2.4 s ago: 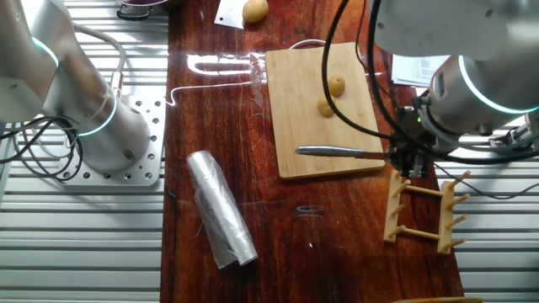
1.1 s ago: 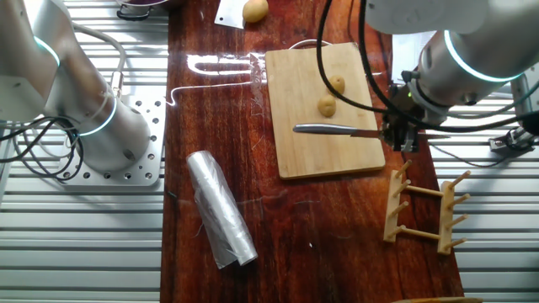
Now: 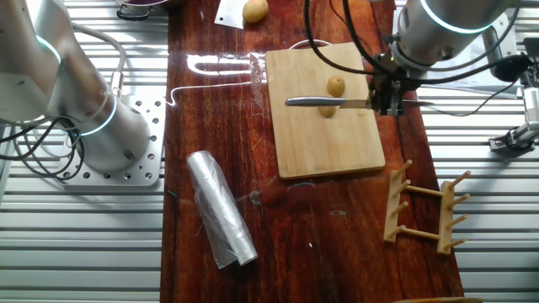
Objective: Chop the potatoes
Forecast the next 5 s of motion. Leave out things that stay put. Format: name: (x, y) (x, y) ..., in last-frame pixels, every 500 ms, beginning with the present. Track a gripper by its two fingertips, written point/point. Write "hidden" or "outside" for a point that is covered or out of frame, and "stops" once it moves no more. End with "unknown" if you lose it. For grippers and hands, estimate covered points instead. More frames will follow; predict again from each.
steel kitchen knife: (356, 103) (350, 90) (343, 83) (339, 79) (337, 78) (330, 81) (327, 84) (323, 88) (318, 91) stops
gripper: (370, 107)/(370, 108) (364, 99)/(364, 99) (354, 86)/(354, 86) (350, 82)/(351, 82) (348, 82)/(348, 82) (339, 86)/(339, 86) (339, 88)/(339, 88) (334, 93)/(334, 93) (329, 95)/(329, 95) stops

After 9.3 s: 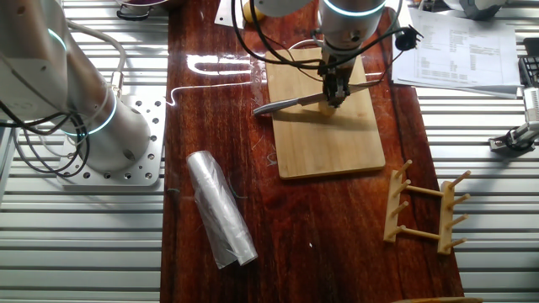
gripper: (329, 97)/(330, 101) (323, 85)/(326, 100) (326, 92)/(326, 95) (328, 94)/(328, 94) (327, 91)/(327, 91) (333, 97)/(333, 97) stops

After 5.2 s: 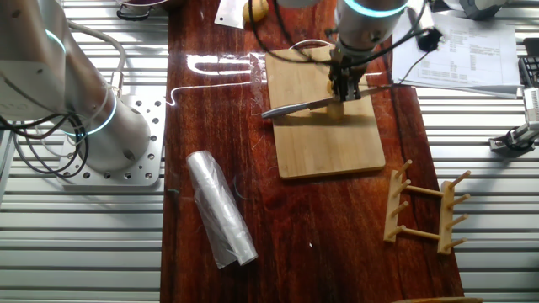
steel kitchen knife: (326, 102) (324, 104) (322, 105) (321, 102) (321, 102) (321, 102) (321, 103) (321, 104) (321, 100) (321, 96) (324, 83)
gripper: (337, 100)/(337, 101) (337, 100)/(337, 101) (336, 104)/(336, 104) (336, 98)/(336, 98) (336, 99)/(336, 99) (335, 100)/(335, 100) (336, 101)/(336, 101) (336, 101)/(336, 101) (336, 98)/(336, 98) (337, 91)/(337, 91) (339, 78)/(339, 79)

